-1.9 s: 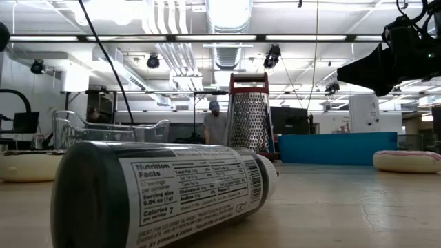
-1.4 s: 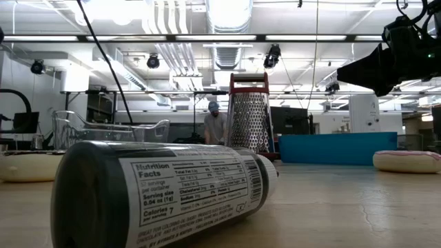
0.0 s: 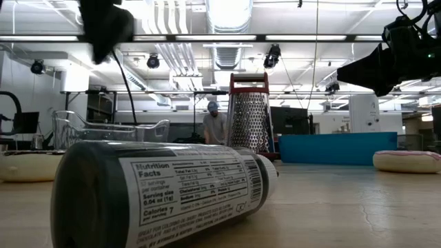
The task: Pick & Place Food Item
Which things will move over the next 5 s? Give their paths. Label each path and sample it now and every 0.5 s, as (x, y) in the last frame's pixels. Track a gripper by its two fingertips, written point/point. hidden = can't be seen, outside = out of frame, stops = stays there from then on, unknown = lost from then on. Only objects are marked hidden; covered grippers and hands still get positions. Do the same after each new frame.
dark squeeze bottle with white cap: hidden hidden hidden hidden hidden hidden hidden (96, 83) (50, 56) hidden hidden
robot's left gripper: (90, 42)/(99, 64) (167, 92)/(158, 101) (162, 113)/(148, 117) (160, 146)/(144, 144) (163, 161)/(148, 157) (163, 163)/(151, 160) (163, 147)/(152, 145) (110, 88)/(113, 91) outside/(5, 48) outside outside

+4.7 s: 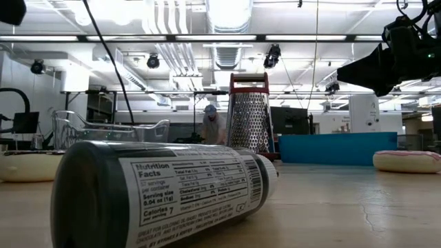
dark squeeze bottle with nutrition label: (164, 195) (164, 195) (164, 195) (164, 195) (164, 195) (163, 195) (163, 195) (162, 195) (156, 191) (150, 187) (147, 185)
robot's left gripper: outside outside outside outside/(13, 1) outside/(133, 14) outside/(176, 38) (212, 36)/(202, 95) (238, 154)/(213, 165) (235, 176)/(215, 179) (221, 184)/(206, 185) (167, 148)/(165, 154)

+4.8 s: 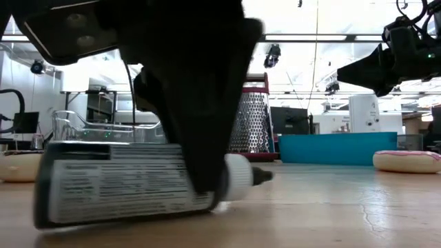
robot's left gripper: (197, 181)/(188, 181) (110, 70)/(122, 94) outside outside outside outside outside outside outside outside outside

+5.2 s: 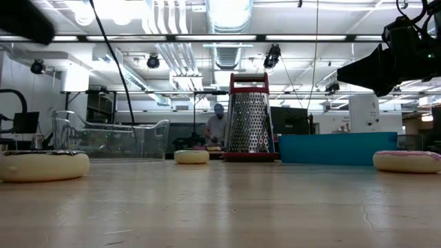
robot's left gripper: outside outside/(1, 6) (116, 31)/(150, 60) (66, 67)/(99, 75) (165, 79)/(170, 61) (155, 87)/(163, 70) outside outside outside outside outside

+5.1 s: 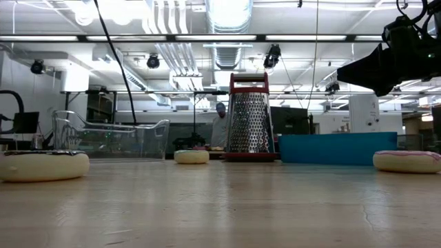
robot's right gripper: (337, 73)/(337, 78) (337, 73)/(337, 78) (337, 73)/(337, 78) (337, 73)/(337, 78) (337, 71)/(337, 78) (338, 66)/(337, 77) (353, 13)/(344, 28) outside outside outside outside

